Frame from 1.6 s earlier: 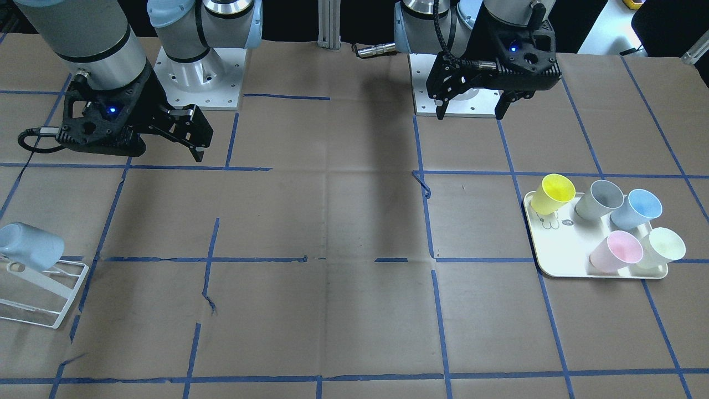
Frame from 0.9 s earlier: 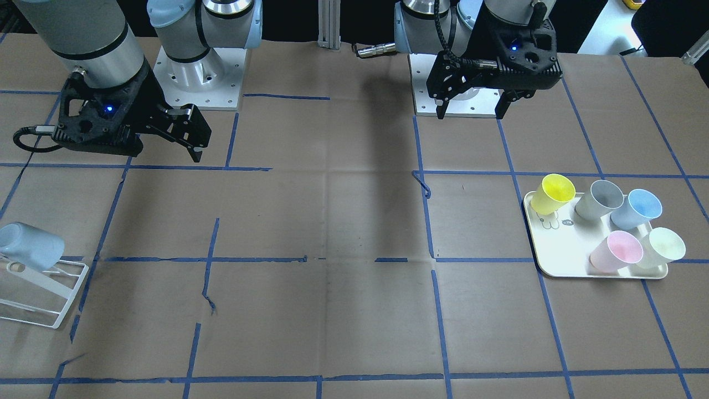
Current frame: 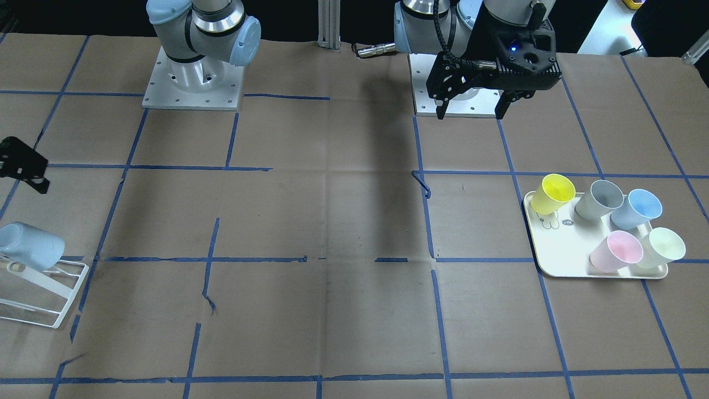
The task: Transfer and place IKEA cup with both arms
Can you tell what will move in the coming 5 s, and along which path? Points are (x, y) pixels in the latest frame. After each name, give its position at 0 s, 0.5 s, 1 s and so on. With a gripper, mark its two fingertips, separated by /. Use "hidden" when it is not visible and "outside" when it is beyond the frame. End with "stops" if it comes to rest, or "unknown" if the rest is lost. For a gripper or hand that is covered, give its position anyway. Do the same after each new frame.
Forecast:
light blue cup: (31, 245) (31, 245) (31, 245) (31, 245) (32, 246) (33, 248) (31, 250) (25, 238) (17, 221) (23, 193) (77, 149)
robot's right gripper: (46, 186)/outside (8, 204)/outside (37, 219)/outside (46, 226)/outside (51, 229)/(4, 234) (48, 231)/(8, 234) (44, 231)/(9, 234) (30, 229)/outside (24, 214)/outside (19, 168)/outside (88, 114)/(63, 128)

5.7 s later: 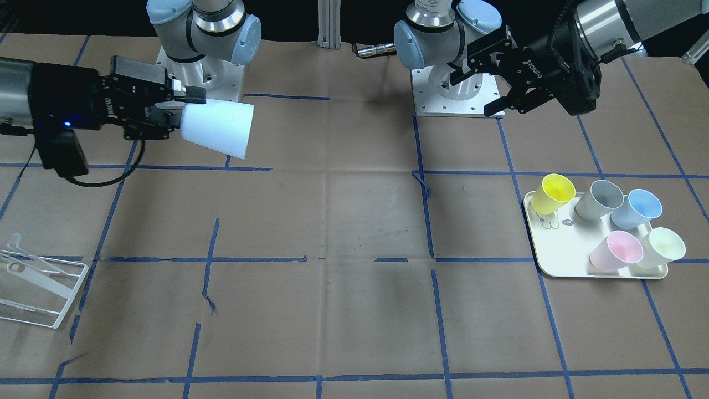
light blue cup: (217, 126) (268, 122) (320, 119) (371, 115) (378, 114) (378, 114) (378, 115) (379, 115) (385, 116) (390, 117) (431, 140)
robot's left gripper: (481, 111)/(450, 82) (471, 106)/(464, 63) (473, 117)/(480, 71) (436, 123)/(445, 76) (415, 116)/(421, 68) (400, 111)/(404, 70) (395, 97)/(395, 92) (396, 97)/(396, 96) (396, 95)/(396, 94) (397, 94)/(398, 93) (422, 117)/(422, 116)
robot's right gripper: (211, 98)/(209, 121) (304, 101)/(302, 123) (358, 89)/(353, 112) (363, 89)/(359, 112) (363, 89)/(359, 112) (363, 89)/(359, 112) (363, 89)/(359, 112) (361, 90)/(356, 113) (334, 92)/(331, 126) (273, 99)/(265, 130) (238, 139)/(200, 152)

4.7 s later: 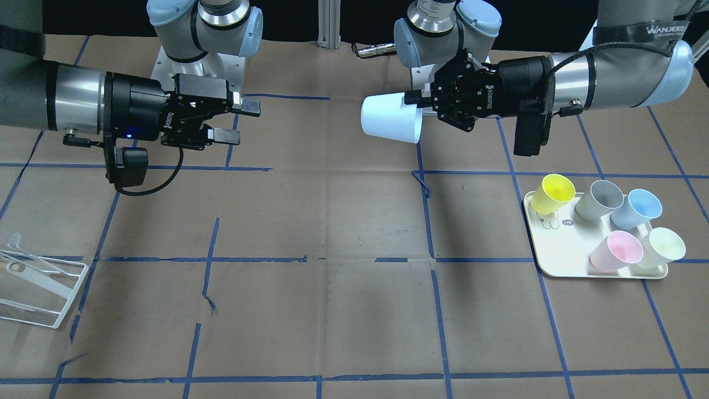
light blue cup: (392, 117) (456, 155) (520, 193) (540, 209) (556, 224) (570, 236) (564, 234) stops
robot's left gripper: (403, 100)/(403, 98) (440, 131)/(439, 130) (508, 182)/(507, 182) (554, 223)/(553, 223) (559, 234)/(558, 234) (557, 236)/(556, 236) (559, 237)/(552, 238) (580, 234)/(547, 237) (579, 216)/(537, 218) (534, 179)/(485, 180) (492, 150)/(439, 144)
robot's right gripper: (260, 112)/(241, 136) (224, 150)/(177, 157) (219, 159)/(164, 158) (220, 158)/(165, 156) (206, 150)/(150, 146) (190, 153)/(133, 147) stops

